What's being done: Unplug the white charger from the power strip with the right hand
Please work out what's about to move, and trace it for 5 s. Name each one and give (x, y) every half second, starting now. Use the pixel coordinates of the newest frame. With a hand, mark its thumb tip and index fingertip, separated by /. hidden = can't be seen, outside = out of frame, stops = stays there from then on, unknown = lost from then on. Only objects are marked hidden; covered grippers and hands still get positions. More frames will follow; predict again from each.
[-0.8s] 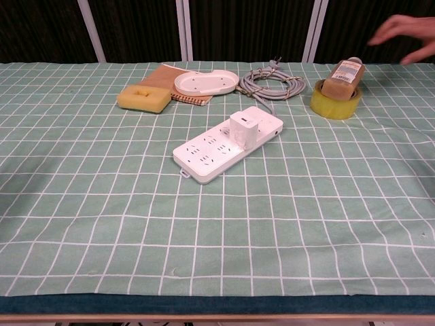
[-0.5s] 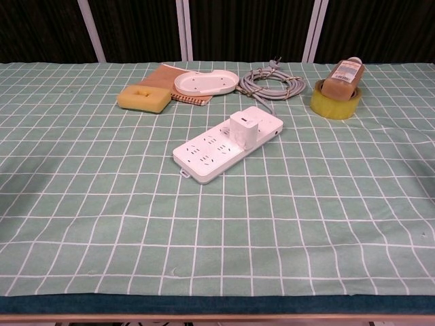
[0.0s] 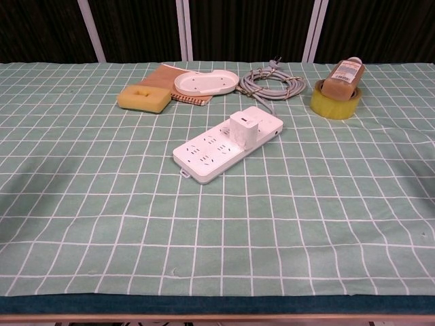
white charger: (243, 130) (243, 130) (243, 130) (243, 130) (243, 130) (247, 128) (248, 128) (249, 128) stops
white power strip: (228, 144) (228, 144) (228, 144) (228, 144) (228, 144) (232, 143) (233, 142) (235, 142) stops
left robot hand: outside (44, 144)/(84, 86) (117, 162)/(153, 116) (174, 181)/(208, 146) (182, 192)/(214, 158) (186, 194)/(216, 163) (188, 195)/(217, 164) (189, 195)/(219, 164) (190, 196)/(221, 164) stops
right robot hand: outside outside outside (375, 111)/(326, 29) (318, 131)/(264, 64) (300, 139)/(250, 78) (283, 145)/(243, 105) (267, 156)/(231, 120) (260, 151)/(229, 117) (256, 148)/(229, 116) (257, 150)/(234, 121)

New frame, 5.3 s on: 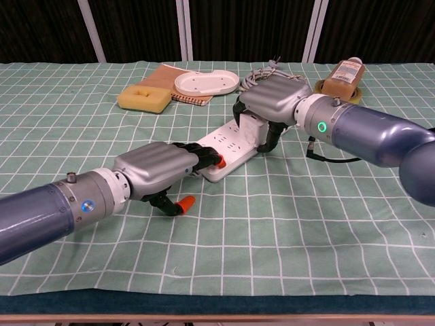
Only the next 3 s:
white charger: (254, 128) (256, 128) (256, 117) (267, 94) (291, 72) (331, 85) (300, 115)
left robot hand: (194, 198)/(224, 166) (195, 200)/(225, 168) (196, 202)/(226, 169) (195, 189)/(224, 155) (182, 155)/(207, 114) (110, 95)/(129, 32) (15, 122)/(29, 45)
right robot hand: (258, 149)/(239, 125) (260, 149)/(241, 125) (261, 139)/(241, 113) (270, 116)/(251, 87) (294, 96)/(274, 62) (357, 104)/(329, 60) (396, 128)/(366, 68)

